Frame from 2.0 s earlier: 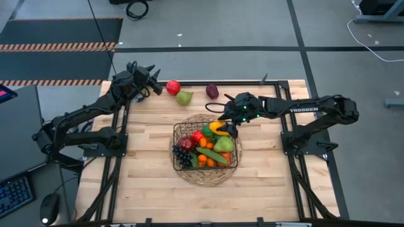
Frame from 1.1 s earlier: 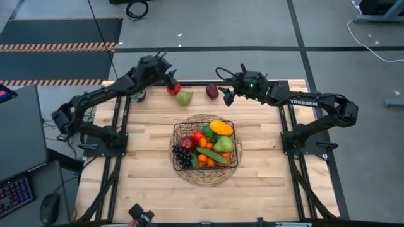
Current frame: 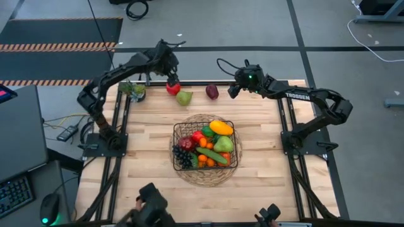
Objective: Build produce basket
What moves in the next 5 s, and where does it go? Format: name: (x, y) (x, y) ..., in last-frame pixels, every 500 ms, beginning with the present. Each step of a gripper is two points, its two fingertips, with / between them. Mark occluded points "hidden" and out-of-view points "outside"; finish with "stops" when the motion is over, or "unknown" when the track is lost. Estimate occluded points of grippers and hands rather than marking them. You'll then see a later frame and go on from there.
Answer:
robot's left gripper: (171, 67)/(177, 76) (172, 77)/(177, 83) (172, 85)/(178, 90) (173, 86)/(178, 91) (173, 88)/(176, 91) (170, 76)/(174, 80) (179, 74)/(181, 76) (163, 69)/(168, 73) (168, 73)/(174, 79) (170, 76)/(175, 82) (170, 86)/(175, 92)

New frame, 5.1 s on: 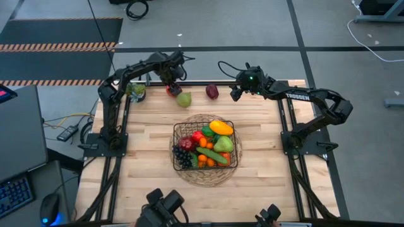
robot's left gripper: (170, 85)/(174, 92) (172, 83)/(176, 89) (171, 85)/(175, 91) (173, 87)/(173, 88) (172, 79)/(172, 79) (170, 79)/(173, 84) (167, 83)/(173, 89) (169, 83)/(173, 87) (169, 84)/(172, 88) (170, 86)/(170, 86) (169, 85)/(169, 85)

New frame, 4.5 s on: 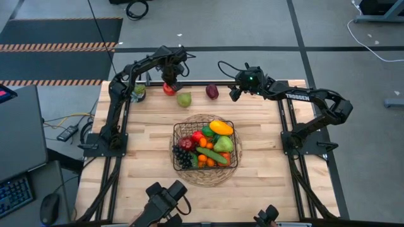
red pomegranate: (170, 88) (173, 85) (179, 88) (195, 112) (195, 128) (195, 131) stops
robot's left gripper: (170, 86)/(170, 86) (169, 85)/(169, 85) (179, 78)/(179, 78) (193, 107)/(193, 107) (195, 128)/(195, 129) (191, 117)/(193, 124) (182, 80)/(186, 89) (179, 79)/(185, 85) (177, 89)/(184, 95) (181, 92)/(188, 98) (181, 97)/(188, 102)
robot's right gripper: (228, 86)/(235, 80) (228, 86)/(235, 80) (228, 86)/(235, 80) (228, 86)/(235, 80) (227, 88)/(233, 81) (226, 91)/(231, 84) (226, 91)/(231, 84) stops

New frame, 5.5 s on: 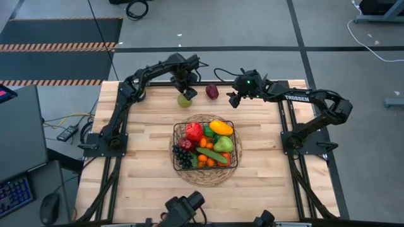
green pear: (184, 100) (184, 101) (187, 101) (192, 100) (196, 108) (201, 125) (202, 141) (198, 149) stops
robot's left gripper: (182, 97)/(188, 103) (183, 97)/(187, 103) (189, 93)/(193, 100) (192, 93)/(195, 100) (195, 102)/(197, 111) (201, 123)/(202, 134) (202, 127)/(203, 139) (202, 138)/(202, 150) (196, 136)/(199, 150) (200, 112)/(204, 128) (192, 70)/(198, 83)
robot's right gripper: (227, 94)/(232, 87) (227, 93)/(232, 87) (227, 93)/(232, 87) (228, 93)/(232, 87) (228, 92)/(233, 86) (227, 94)/(232, 87) (226, 100)/(231, 94) (226, 100)/(231, 94) (226, 101)/(231, 95) (224, 107)/(228, 100) (222, 101)/(226, 94)

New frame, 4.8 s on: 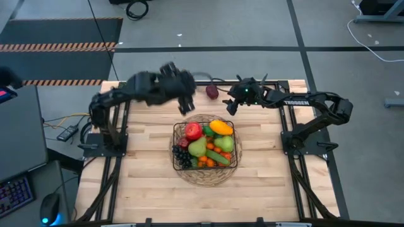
robot's left gripper: (185, 78)/(192, 92) (205, 68)/(209, 79) (199, 78)/(202, 87) (192, 85)/(195, 94) (189, 91)/(191, 99) (189, 94)/(191, 101) (190, 95)/(191, 102) stops
robot's right gripper: (223, 101)/(228, 95) (224, 101)/(229, 95) (226, 100)/(230, 93) (226, 97)/(231, 90) (220, 102)/(225, 95) (216, 99)/(220, 91) (213, 96)/(218, 89) (210, 94)/(218, 86) (207, 96)/(215, 89) (207, 96)/(214, 89) (207, 98)/(212, 91)

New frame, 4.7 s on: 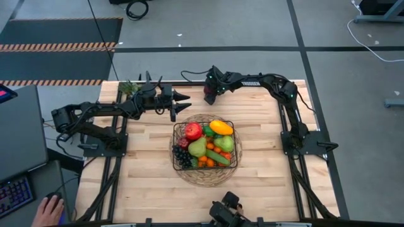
dark purple fruit: (210, 91) (216, 86) (221, 86) (221, 105) (220, 129) (217, 143) (213, 147) stops
robot's left gripper: (190, 98)/(192, 104) (190, 98)/(192, 104) (191, 97)/(192, 103) (191, 97)/(192, 103) (193, 107)/(193, 113) (196, 119)/(196, 126) (197, 130)/(196, 137) (197, 131)/(196, 137) (197, 131)/(196, 138) (197, 132)/(196, 139) (190, 126)/(189, 134)
robot's right gripper: (207, 97)/(214, 89) (210, 98)/(215, 90) (219, 91)/(225, 82) (218, 112)/(223, 102) (218, 137)/(222, 126) (217, 156)/(221, 144) (209, 155)/(216, 142) (209, 155)/(217, 140) (214, 146)/(222, 133) (222, 140)/(226, 133) (229, 121)/(229, 121)

